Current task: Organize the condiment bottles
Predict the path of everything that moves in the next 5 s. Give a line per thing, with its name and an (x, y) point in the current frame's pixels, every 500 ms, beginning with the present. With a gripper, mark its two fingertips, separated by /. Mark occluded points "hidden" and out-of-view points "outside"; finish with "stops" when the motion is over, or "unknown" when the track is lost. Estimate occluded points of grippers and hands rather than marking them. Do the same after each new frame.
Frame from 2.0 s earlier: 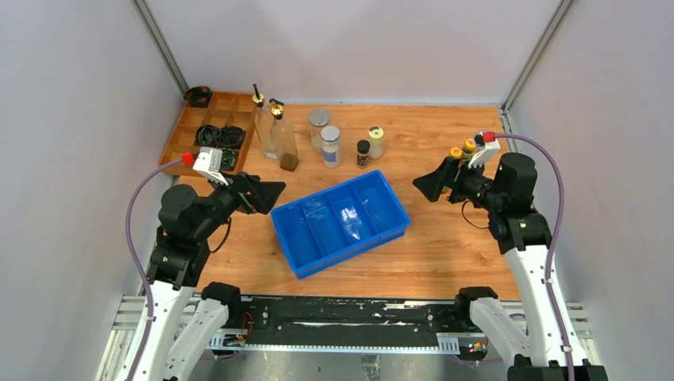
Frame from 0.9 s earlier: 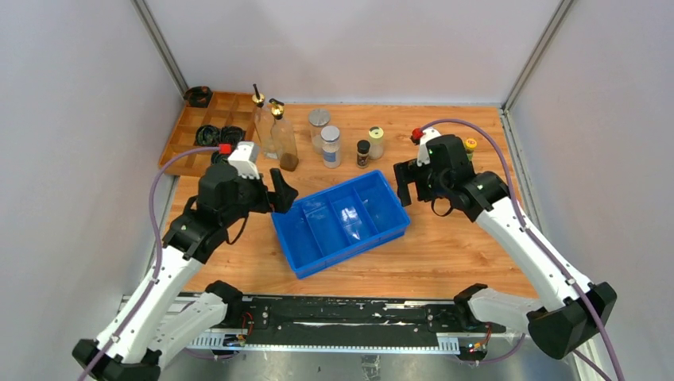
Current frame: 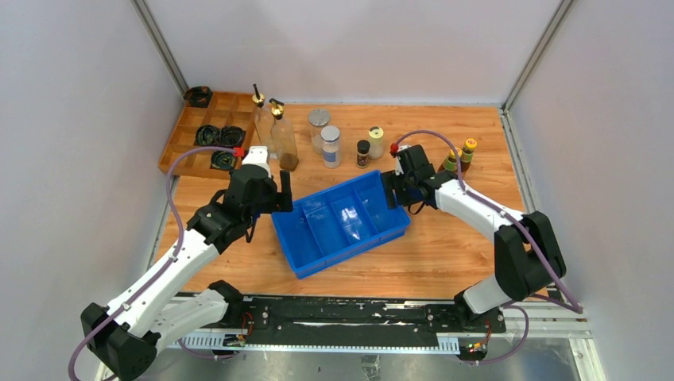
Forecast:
blue divided bin: (340, 223) (344, 216) (349, 206) stops
robot's left gripper: (258, 193)/(290, 193) (256, 192)/(288, 192) (255, 192)/(287, 191) (255, 192)/(288, 192) (255, 178)/(288, 178) (264, 154)/(296, 154) (267, 138)/(299, 139) (272, 129)/(303, 132) (267, 119)/(296, 120) (271, 119)/(297, 120) (276, 119)/(294, 119)
robot's right gripper: (388, 203)/(409, 197) (396, 203)/(402, 202) (403, 205)/(408, 205) (399, 206)/(413, 205) (394, 196)/(418, 193) (396, 207)/(420, 202) (394, 210)/(417, 204) (397, 213)/(420, 208) stops

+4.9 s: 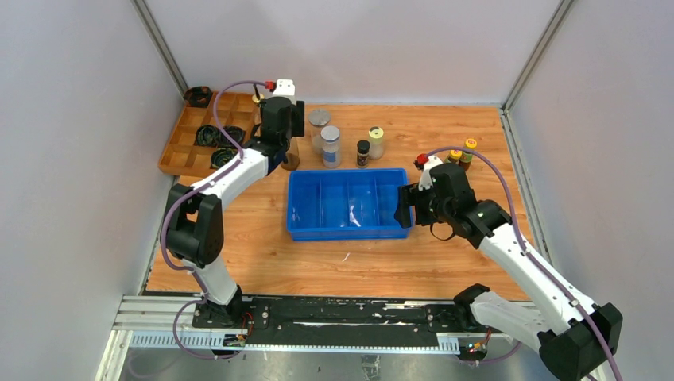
gold-spout glass bottle with dark sauce: (283, 139) (280, 144) (272, 141) (270, 133) (291, 141) (317, 157) (330, 163) hidden hidden hidden hidden
robot's left gripper: (275, 118)/(296, 119) (276, 119)/(287, 119) (267, 122)/(279, 122) (256, 103)/(269, 102) (285, 106)/(298, 108) (313, 127)/(326, 129) (322, 135)/(335, 134) (325, 134)/(338, 132) (326, 143)/(338, 141) (328, 148)/(340, 146) (322, 148)/(345, 144)
robot's right gripper: (395, 216)/(418, 209) (395, 221)/(418, 215) (396, 222)/(419, 217) (394, 222)/(416, 217) (393, 224)/(415, 219) (394, 224)/(415, 219) (397, 227)/(418, 222) (397, 229)/(419, 223) (396, 233)/(418, 227) stops

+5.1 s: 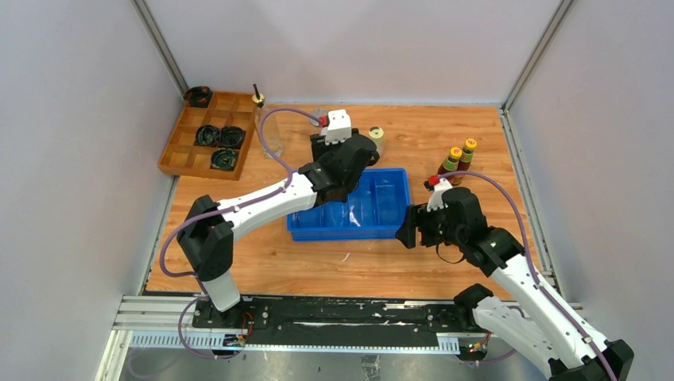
clear gold-spout glass bottle: (265, 127) (265, 127) (265, 127) (265, 127) (265, 127) (265, 127) (263, 134) (261, 140) (259, 147) (274, 190) (324, 200)
robot's left gripper: (321, 148)/(345, 144) (313, 168)/(337, 167) (238, 151)/(265, 142) (244, 123)/(269, 119) (246, 110)/(269, 108) (251, 103)/(273, 101) (253, 101)/(265, 99) (248, 109)/(259, 106) (242, 115)/(255, 113) (262, 157)/(276, 156) (318, 165)/(333, 167)
robot's right gripper: (396, 234)/(417, 229) (395, 235)/(416, 229) (394, 234)/(415, 228) (395, 231)/(416, 225) (392, 232)/(413, 226) (389, 232)/(411, 226) (388, 233)/(410, 226) (388, 232)/(410, 226) (389, 230)/(410, 224) (390, 220)/(411, 213) (400, 222)/(422, 215)

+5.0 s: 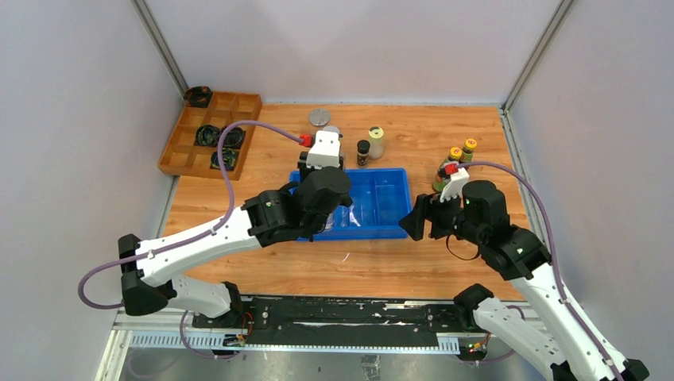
clear gold-spout glass bottle: (324, 200) (345, 196) (340, 190) stops
robot's left gripper: (318, 165)/(333, 167) (336, 160)/(350, 161) (329, 155)/(342, 155) (330, 161)/(342, 161) (330, 162)/(348, 161) (322, 162)/(345, 162) (279, 170)/(316, 169) (269, 197)/(304, 197) stops
robot's right gripper: (399, 222)/(422, 215) (405, 225)/(428, 217) (405, 230)/(428, 222) (405, 231)/(428, 224) (403, 231)/(427, 223) (401, 231)/(424, 224) (410, 210)/(438, 207) (444, 174)/(473, 180) (439, 160)/(463, 165) (440, 153)/(461, 157) (445, 153)/(456, 156)

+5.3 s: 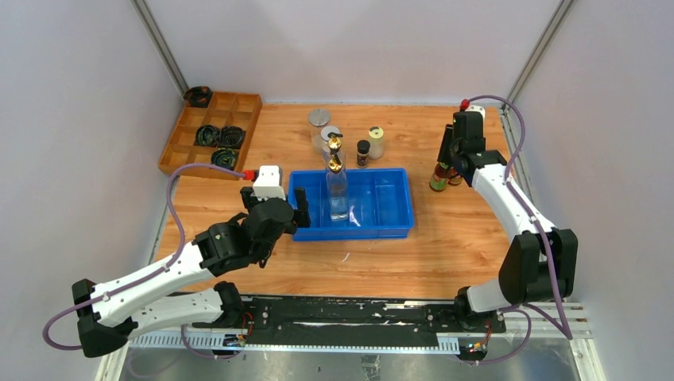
yellow-capped sauce bottle: (443, 170) (447, 179) (441, 193) (433, 187) (415, 175) (385, 170) (366, 170) (361, 176) stops
robot's left gripper: (272, 201)/(307, 201) (273, 202)/(307, 202) (275, 203)/(309, 203) (276, 204)/(309, 204) (276, 205)/(309, 206) (269, 207)/(302, 206) (261, 209)/(295, 208) stops
robot's right gripper: (445, 154)/(456, 156) (447, 169)/(459, 171) (441, 187)/(453, 187) (431, 174)/(444, 173) (414, 154)/(427, 153) (379, 153)/(391, 150) (358, 156)/(370, 153) (357, 165)/(368, 163) (352, 163)/(364, 161) (353, 164)/(364, 161) (354, 171)/(375, 166)

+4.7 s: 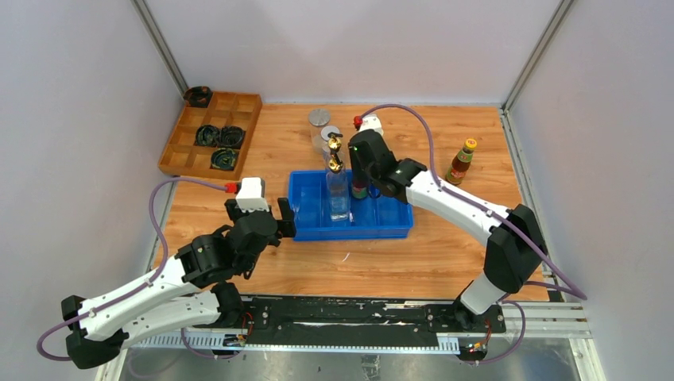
yellow-capped sauce bottle: (461, 163) (461, 163) (461, 163) (461, 163) (461, 163) (461, 163) (455, 166) (439, 172) (433, 185) (410, 186) (386, 183)
robot's right gripper: (355, 166)/(367, 164) (354, 175)/(375, 170) (404, 176)/(429, 176) (448, 158)/(473, 164) (460, 148)/(484, 156) (462, 140)/(475, 144) (459, 145)/(470, 147) (438, 149)/(450, 150) (433, 161)/(447, 160) (402, 165)/(415, 163) (371, 167)/(383, 164)

